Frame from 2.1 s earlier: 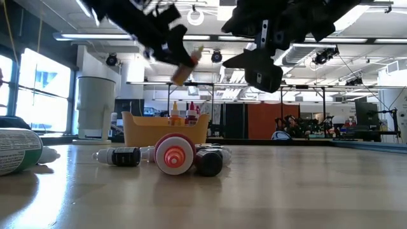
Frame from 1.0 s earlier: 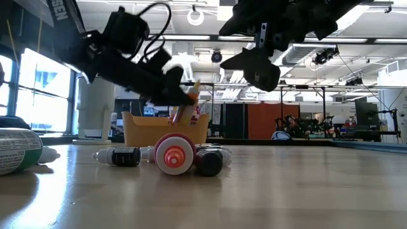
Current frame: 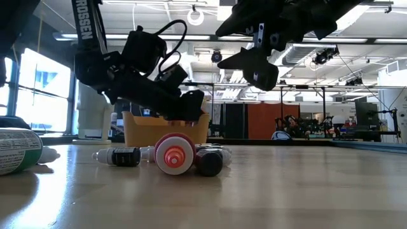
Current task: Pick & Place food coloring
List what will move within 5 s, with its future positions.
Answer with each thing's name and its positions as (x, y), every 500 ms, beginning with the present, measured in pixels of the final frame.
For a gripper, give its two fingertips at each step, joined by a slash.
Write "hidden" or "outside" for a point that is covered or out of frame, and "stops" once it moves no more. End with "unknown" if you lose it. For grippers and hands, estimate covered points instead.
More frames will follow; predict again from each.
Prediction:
robot's left gripper: (198, 118)/(207, 119) (198, 111)/(208, 112) (194, 68)/(203, 71) (182, 14)/(185, 17) (170, 43)/(165, 44) stops
robot's right gripper: (218, 34)/(218, 63) (218, 34)/(218, 63) (218, 34)/(218, 63) (222, 39)/(216, 60) (230, 44)/(215, 47) (228, 45)/(215, 48) (228, 44)/(215, 48) (228, 44)/(215, 48) (224, 35)/(213, 43) (218, 21)/(208, 32) (216, 8)/(205, 22)

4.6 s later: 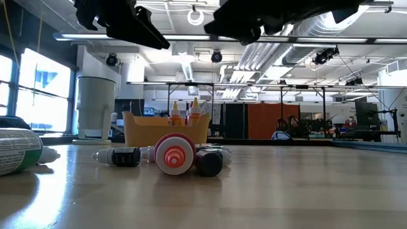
green food coloring bottle: (6, 151) (6, 151) (6, 151) (6, 151) (6, 151) (6, 151) (6, 152) (7, 155) (28, 148) (114, 96) (164, 60)
robot's left gripper: (169, 46)/(163, 46) (170, 44)/(164, 42) (174, 50)/(168, 47) (147, 70)/(128, 63) (87, 53)/(48, 44) outside outside (14, 140)/outside (47, 162)/outside (126, 106)/(103, 110) (166, 56)/(162, 63)
robot's right gripper: (215, 14)/(206, 26) (216, 8)/(205, 22) (215, 8)/(205, 21) (216, 10)/(206, 23) (216, 11)/(206, 24) (220, 21)/(209, 32) (216, 23)/(206, 30) (213, 27)/(204, 33) (213, 26)/(204, 34) (211, 29)/(204, 36) (209, 44)/(206, 46)

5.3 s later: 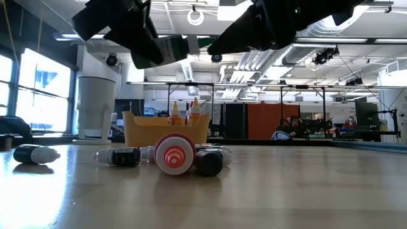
green food coloring bottle: (170, 50) (153, 46) (136, 43) (136, 36) (160, 26) (184, 15) (193, 13) (192, 10) (194, 6) (197, 7) (199, 9)
robot's left gripper: (164, 53)/(164, 60) (148, 54)/(149, 61) (130, 39)/(134, 45) (120, 49)/(126, 53) (177, 22)/(182, 20) (188, 12)/(190, 11) (194, 19)/(194, 15) (194, 23)/(194, 19) (196, 17)/(196, 12) (202, 23)/(203, 19) (202, 20)/(203, 15)
robot's right gripper: (209, 49)/(208, 50) (219, 70)/(221, 63) (218, 69)/(220, 61) (207, 38)/(211, 31) (210, 5)/(218, 2) (221, 19)/(231, 15) outside/(205, 9) outside outside stops

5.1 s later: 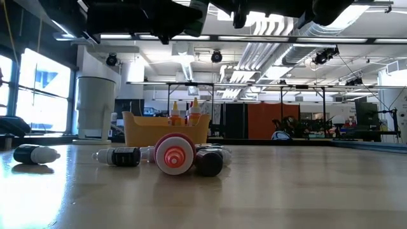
green food coloring bottle: (199, 9) (194, 35) (189, 61) (170, 80) (174, 99) (179, 112) stops
robot's left gripper: (202, 21)/(203, 16) (201, 36)/(203, 30) (185, 11)/(189, 3) (170, 6)/outside (169, 15)/(170, 8) (169, 20)/(169, 13) (162, 44)/(164, 39) (161, 94)/(165, 97) (164, 106)/(165, 106) (161, 75)/(161, 75) (159, 100)/(159, 100)
robot's right gripper: outside (198, 6)/(199, 12) (191, 43)/(194, 47) (165, 60)/(169, 63) (164, 89)/(170, 90) (169, 97)/(176, 97) (172, 99)/(179, 98) (170, 98)/(177, 97) stops

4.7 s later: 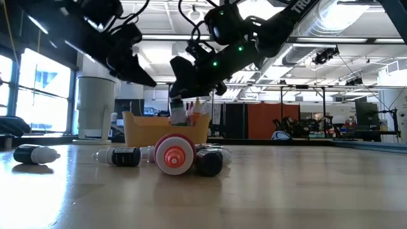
yellow food coloring bottle: (196, 122) (195, 122) (197, 122) (197, 122) (194, 124) hidden hidden hidden hidden (184, 113) (186, 95)
green food coloring bottle: (178, 112) (179, 112) (181, 115) (182, 118) (181, 122) (181, 122) (181, 122) (182, 122) (184, 122) stops
robot's left gripper: (156, 86)/(156, 86) (166, 109)/(166, 109) (175, 112)/(175, 112) (175, 111)/(175, 111) (175, 111)/(175, 111) (170, 119)/(170, 119) (168, 115)/(170, 114) (167, 140)/(169, 139) (172, 141)/(173, 141) (176, 121)/(177, 120) (177, 92)/(177, 90)
robot's right gripper: (170, 94)/(176, 95) (169, 96)/(175, 98) (174, 103)/(179, 104) (174, 105)/(180, 106) (178, 106)/(185, 105) (190, 73)/(194, 73) (203, 77)/(206, 76) (210, 84)/(213, 81) (210, 84)/(214, 81) (210, 84)/(214, 81) (215, 87)/(217, 83)

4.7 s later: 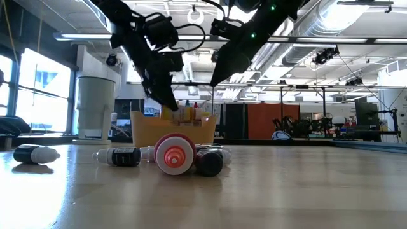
yellow food coloring bottle: (184, 113) (187, 83) (190, 54) (192, 46) (193, 46) (198, 55) (205, 69) (208, 97) (210, 116) (209, 122) (206, 123)
robot's left gripper: (175, 112)/(176, 110) (174, 79)/(174, 78) (183, 50)/(182, 48) (186, 48)/(185, 46) (186, 48)/(185, 46) (185, 49)/(185, 47) (182, 56)/(183, 54) (177, 54)/(181, 54) (168, 64)/(171, 65) stops
robot's right gripper: (211, 85)/(215, 82) (215, 62)/(216, 60) (213, 23)/(213, 26) (205, 42)/(206, 45) (203, 39)/(205, 42) (204, 41)/(205, 43) (216, 58)/(218, 58) (212, 80)/(211, 78) (213, 110)/(211, 107) (218, 114)/(216, 112) (220, 108)/(217, 103)

